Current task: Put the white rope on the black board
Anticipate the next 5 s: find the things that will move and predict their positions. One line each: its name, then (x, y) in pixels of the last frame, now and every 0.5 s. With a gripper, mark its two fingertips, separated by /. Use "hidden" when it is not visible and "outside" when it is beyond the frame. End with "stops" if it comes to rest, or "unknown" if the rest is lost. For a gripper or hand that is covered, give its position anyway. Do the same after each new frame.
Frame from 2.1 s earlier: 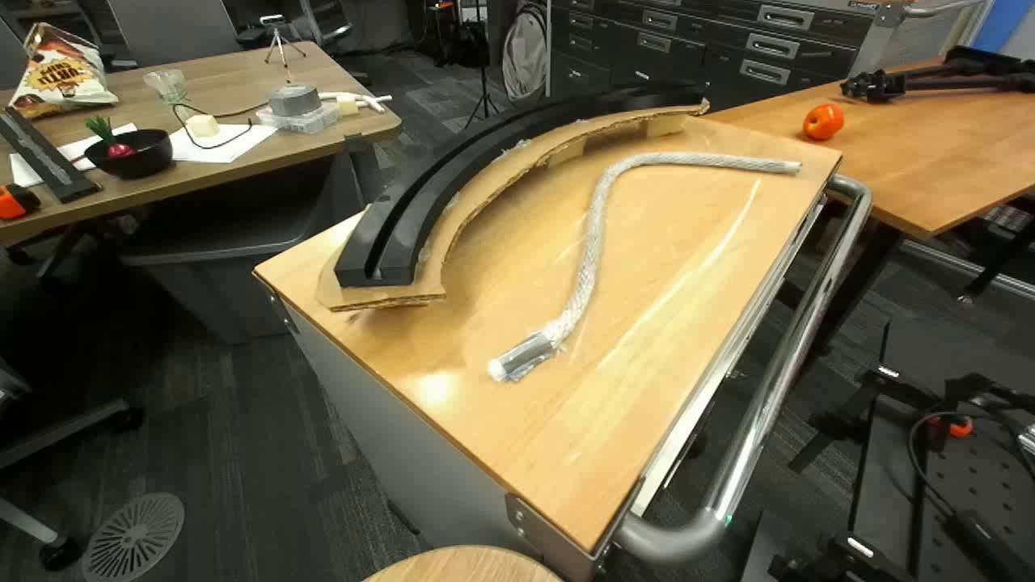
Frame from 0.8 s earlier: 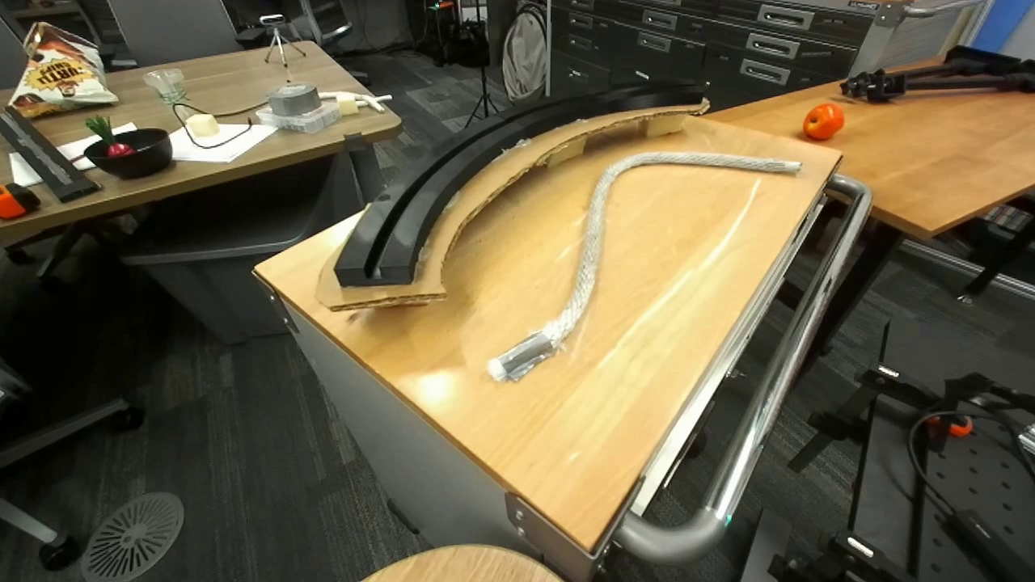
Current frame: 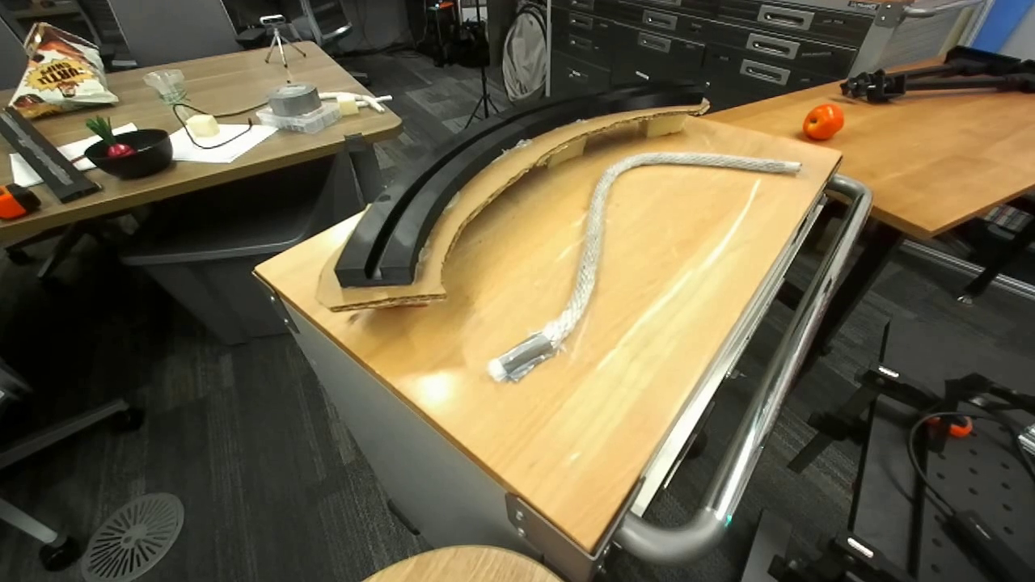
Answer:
gripper: outside outside outside outside outside outside outside (779, 95)/(943, 114) (760, 115)/(902, 135) (679, 148)/(749, 181) (609, 179)/(658, 210)

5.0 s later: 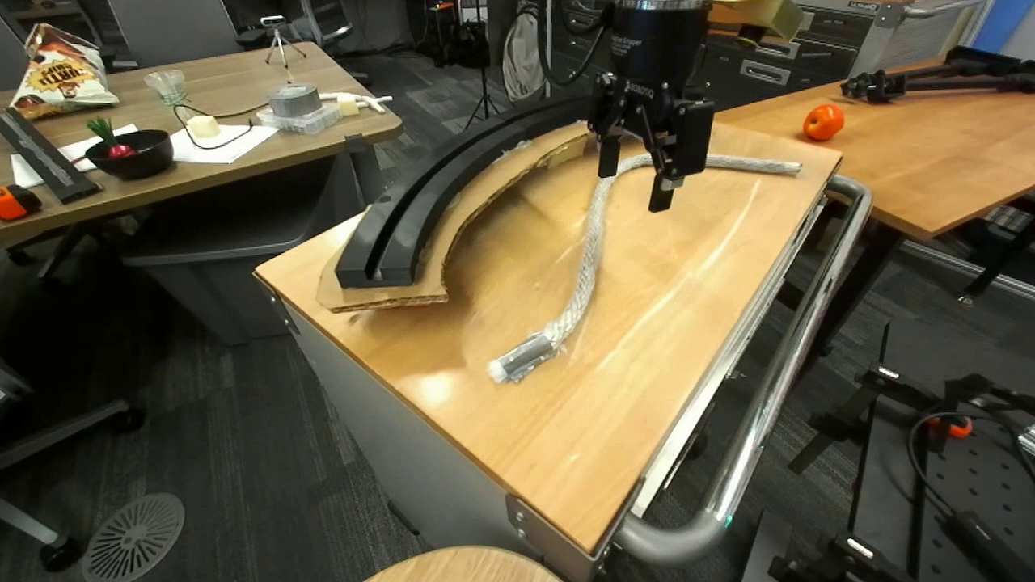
white rope: (598, 223) (598, 223) (598, 223) (598, 223) (598, 223) (597, 223) (590, 213) (577, 194) (563, 174) (552, 162) (542, 153)
gripper: (609, 179)/(658, 210) (612, 155)/(671, 186) (608, 160)/(668, 190) (582, 151)/(638, 180) (575, 187)/(630, 208) (583, 196)/(615, 209) (594, 199)/(600, 202) (581, 159)/(587, 163) (561, 93)/(567, 99) (525, 96)/(530, 102) (521, 74)/(525, 80)

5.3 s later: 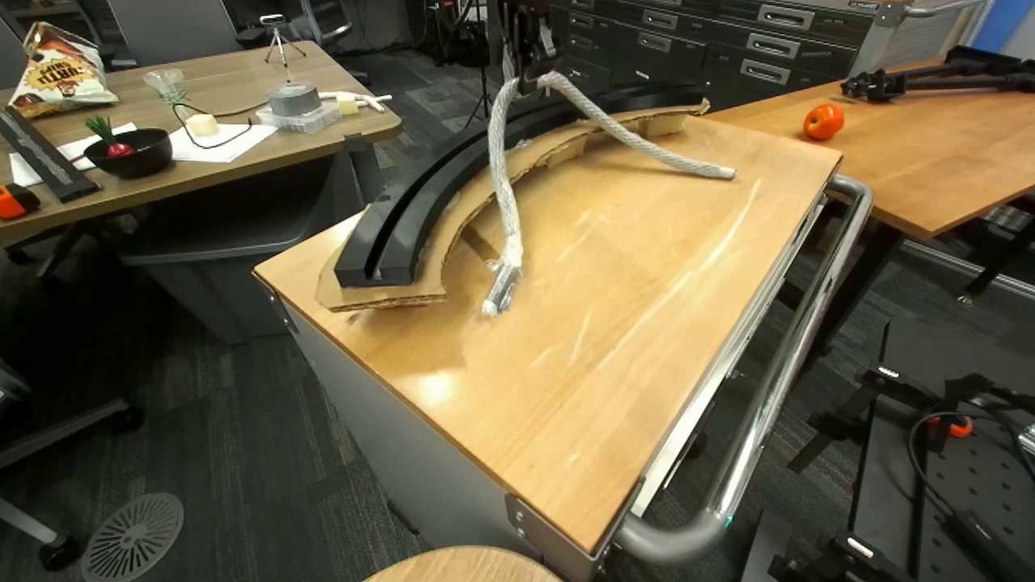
gripper: (522, 87)/(526, 92) (513, 101)/(517, 106) (506, 117)/(509, 121) (499, 114)/(510, 127) (497, 74)/(524, 105) (577, 32)/(591, 64) (624, 105)/(627, 137) (642, 114)/(651, 157) (699, 167)/(697, 211) (711, 170)/(706, 215) (719, 163)/(718, 204)

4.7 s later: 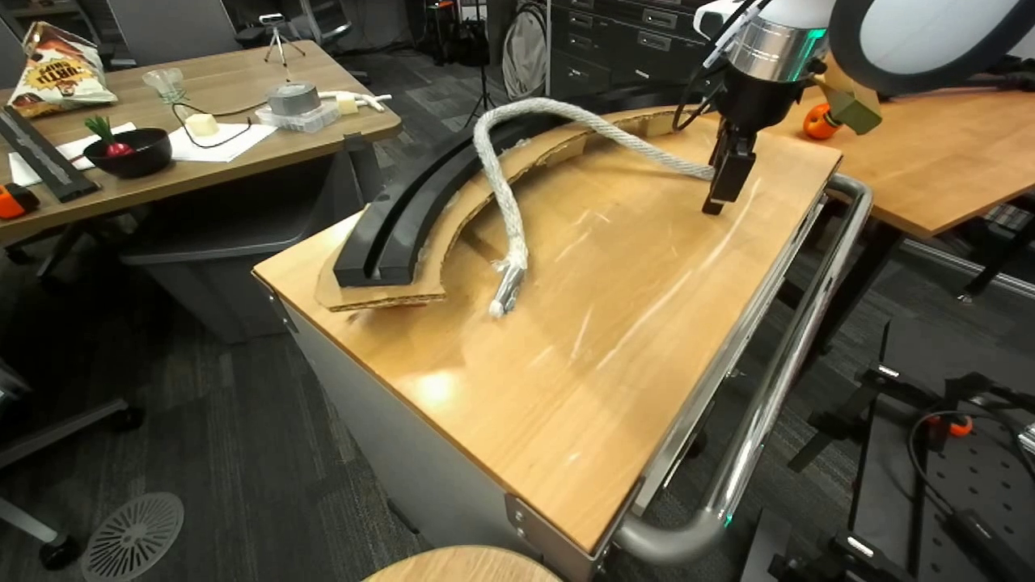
white rope: (532, 162) (532, 162) (532, 162) (532, 162) (527, 157) (521, 152) (516, 146) stops
gripper: (712, 170)/(709, 214) (715, 156)/(716, 195) (693, 170)/(698, 195) (692, 175)/(696, 186) (691, 169)/(694, 177) (676, 124)/(677, 129) (699, 64)/(699, 69) (695, 52)/(696, 56) (672, 73)/(674, 76) (664, 71)/(666, 74) (660, 77)/(664, 80)

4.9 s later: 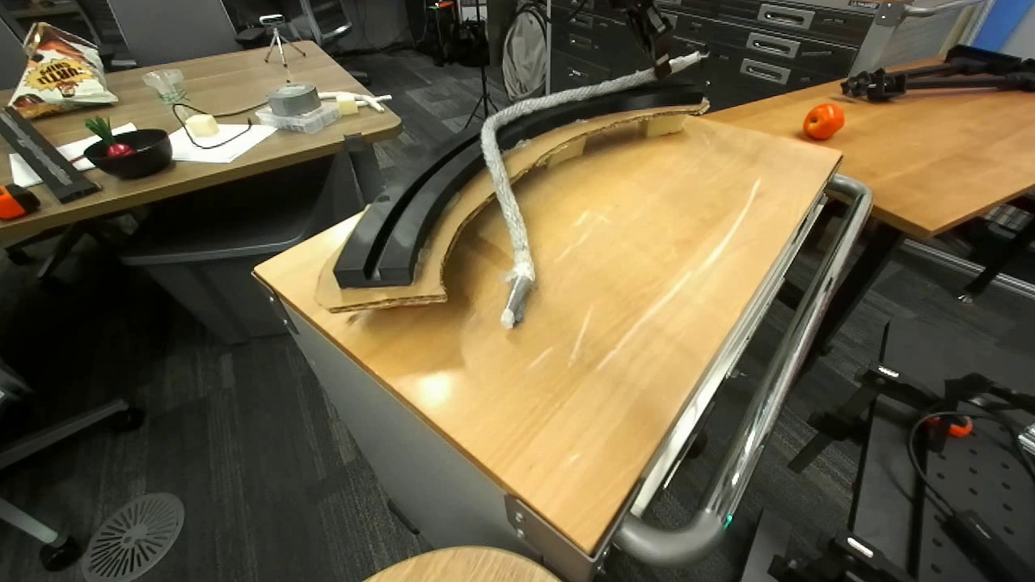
gripper: (661, 74)/(664, 76) (653, 73)/(667, 84) (620, 11)/(648, 31) outside outside outside (429, 55)/(490, 96) (445, 78)/(507, 114) (466, 116)/(533, 151) (501, 144)/(571, 179) (499, 192)/(574, 220)

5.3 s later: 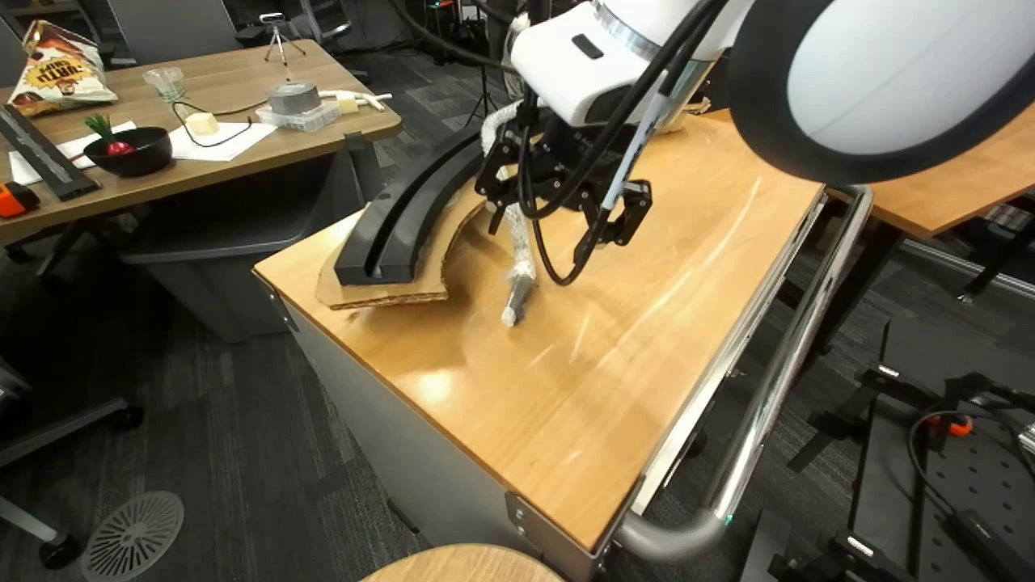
white rope: (514, 149) (514, 149) (512, 148) (506, 140) (497, 130) (489, 123) (473, 133) (466, 136) stops
gripper: (494, 235)/(572, 261) (486, 275)/(555, 296) (504, 282)/(525, 288) (504, 269)/(510, 271) (471, 220)/(479, 222) (412, 216)/(420, 218) (356, 199)/(364, 203) (347, 189)/(354, 195) (347, 206)/(354, 211) (345, 214)/(352, 219) (359, 221)/(366, 225)

